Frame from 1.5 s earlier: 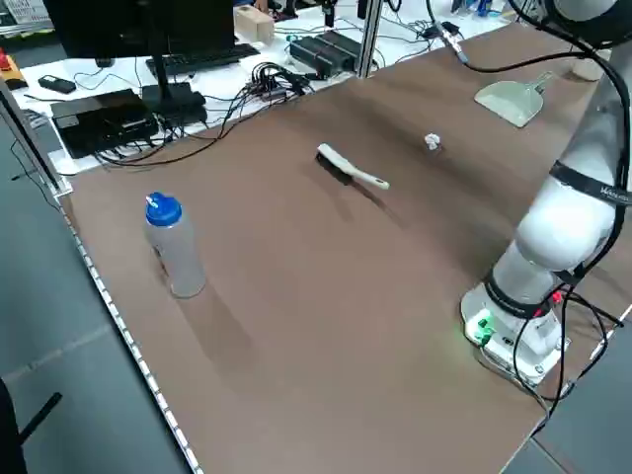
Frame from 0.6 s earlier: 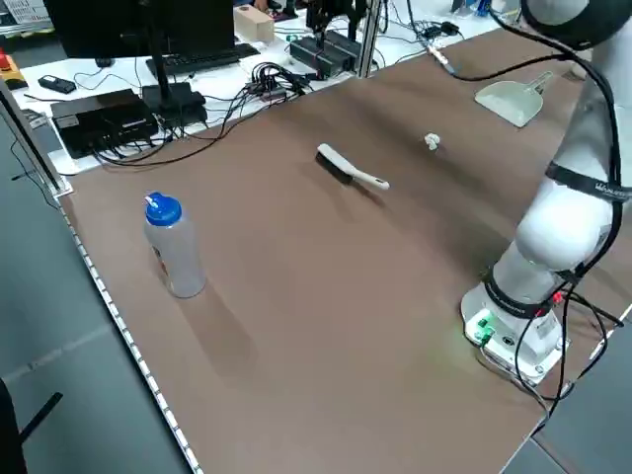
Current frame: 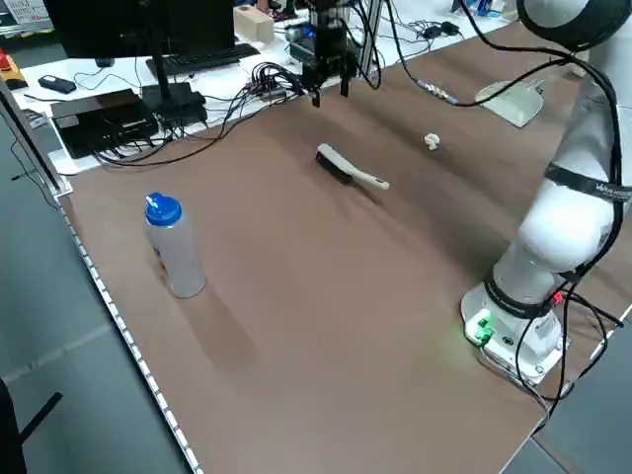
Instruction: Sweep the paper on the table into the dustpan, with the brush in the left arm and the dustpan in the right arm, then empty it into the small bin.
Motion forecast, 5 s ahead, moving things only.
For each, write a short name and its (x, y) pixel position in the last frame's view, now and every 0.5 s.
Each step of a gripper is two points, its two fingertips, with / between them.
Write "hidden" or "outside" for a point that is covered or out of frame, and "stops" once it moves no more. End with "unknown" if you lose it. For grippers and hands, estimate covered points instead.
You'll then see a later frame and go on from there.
white brush with black bristles: (349, 167) (349, 167) (349, 167) (349, 167) (349, 167) (349, 167) (349, 168) (357, 159) (368, 147) (378, 136) (406, 133)
pale green dustpan: (513, 101) (513, 101) (513, 101) (513, 101) (513, 101) (512, 102) (511, 103) (504, 106) (496, 110) (488, 114) (480, 118)
robot's left gripper: (344, 95)/(319, 105) (362, 134)/(338, 145) (367, 156)/(344, 168) (371, 172)/(350, 184) (376, 171)/(357, 182) (378, 176)/(362, 186) (376, 181)/(364, 188) (374, 185)/(368, 189) (377, 175)/(371, 178) (399, 152)/(393, 155) (436, 150)/(431, 153)
robot's right gripper: (555, 9)/(579, 8) (545, 52)/(568, 54) (537, 62)/(560, 65) (534, 69)/(556, 73) (532, 75)/(551, 80) (536, 80)/(545, 82) (535, 81)/(542, 83) (528, 85)/(535, 87) (523, 89)/(530, 92) (517, 92)/(524, 94) (512, 97)/(519, 100)

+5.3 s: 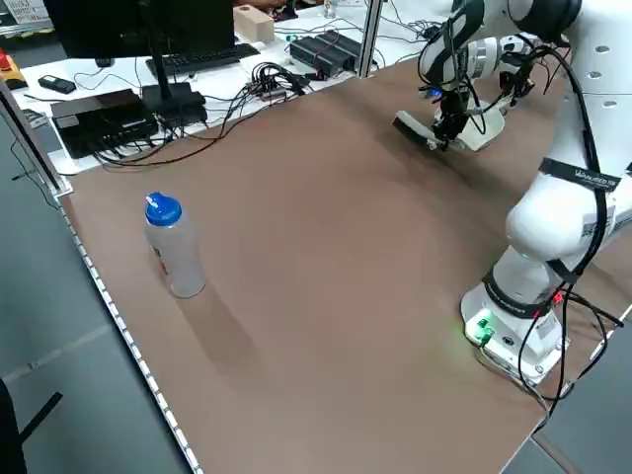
white brush with black bristles: (425, 133) (434, 136) (442, 136) (450, 130) (458, 124) (444, 121) (398, 121) (353, 121) (342, 138) (340, 159) (339, 163)
pale green dustpan: (475, 121) (471, 122) (469, 122) (470, 122) (471, 121) (474, 113) (478, 93) (483, 74) (486, 56) (488, 39) hidden
crumpled white paper: (432, 141) hidden hidden hidden hidden hidden hidden (470, 76) hidden hidden hidden
robot's left gripper: (449, 147)/(444, 149) (454, 150)/(448, 152) (474, 148)/(469, 150) (489, 144)/(485, 146) (494, 132)/(490, 135) (479, 120)/(475, 122) (428, 113)/(424, 115) (375, 132)/(369, 135) (371, 167)/(364, 170) (368, 179)/(362, 182) (365, 181)/(359, 184)
robot's right gripper: (507, 101)/(514, 104) (505, 102)/(511, 105) (505, 102)/(511, 105) (505, 102)/(511, 105) (506, 102)/(513, 105) (510, 95)/(516, 98) (519, 74)/(525, 77) (526, 61)/(530, 63) (529, 55)/(531, 57) (532, 44)/(530, 46) (539, 35)/(534, 36)

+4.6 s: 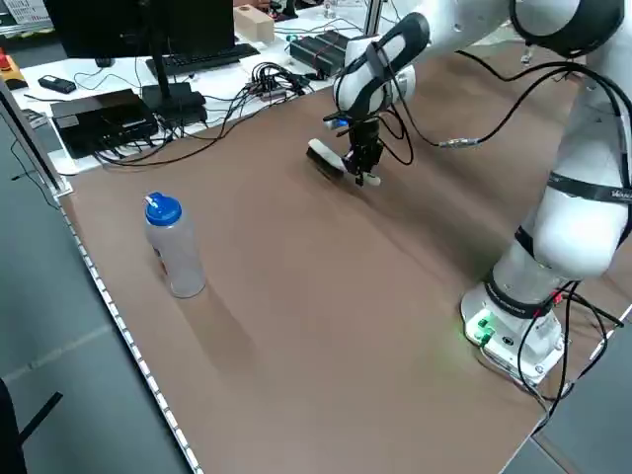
robot's left gripper: (367, 179)/(361, 183) (364, 180)/(358, 184) (364, 181)/(357, 184) (365, 179)/(355, 184) (366, 172)/(350, 182) (359, 137)/(336, 148) (348, 70)/(323, 79) (362, 32)/(335, 39) (377, 25)/(350, 33) (380, 15)/(354, 24) (373, 10)/(344, 16)
robot's right gripper: (534, 42)/(531, 43) (540, 34)/(534, 35) (540, 31)/(533, 29) (535, 26)/(528, 24) (532, 24)/(526, 20) (530, 31)/(524, 26) (552, 27)/(545, 23) (569, 20)/(562, 16) (572, 14)/(565, 10) (576, 12)/(569, 8) (585, 13)/(579, 9)

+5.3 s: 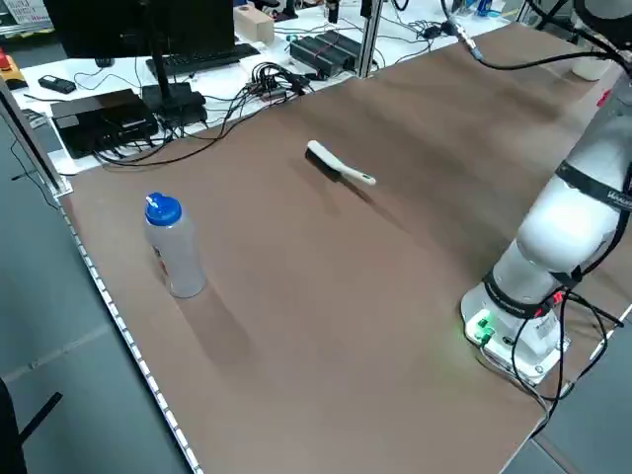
robot's left gripper: (365, 12)/(335, 18) (374, 4)/(345, 13) (373, 7)/(345, 16) (374, 9)/(346, 17) (380, 7)/(351, 15) (376, 4)/(347, 12) (371, 8)/(342, 16) (369, 9)/(341, 17) stops
robot's right gripper: (592, 12)/(586, 8) (601, 17)/(594, 13) (607, 22)/(600, 18) (612, 18)/(605, 15) (617, 17)/(610, 14) (626, 9)/(618, 6) outside/(626, 5) outside/(629, 4) outside/(630, 2) outside outside

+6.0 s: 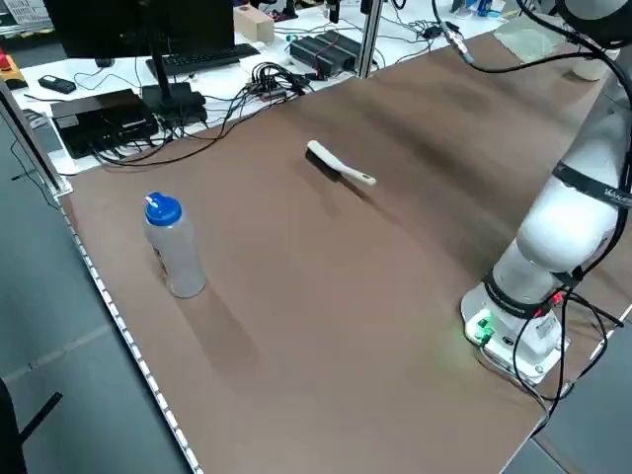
pale green dustpan: (531, 37) (530, 55) (529, 73) (527, 83) stops
robot's right gripper: (577, 12)/(583, 14) (560, 26)/(568, 28) (548, 47)/(556, 49) (544, 62)/(552, 64) (541, 63)/(551, 65) (543, 40)/(565, 44) (559, 2)/(579, 4) outside outside outside outside

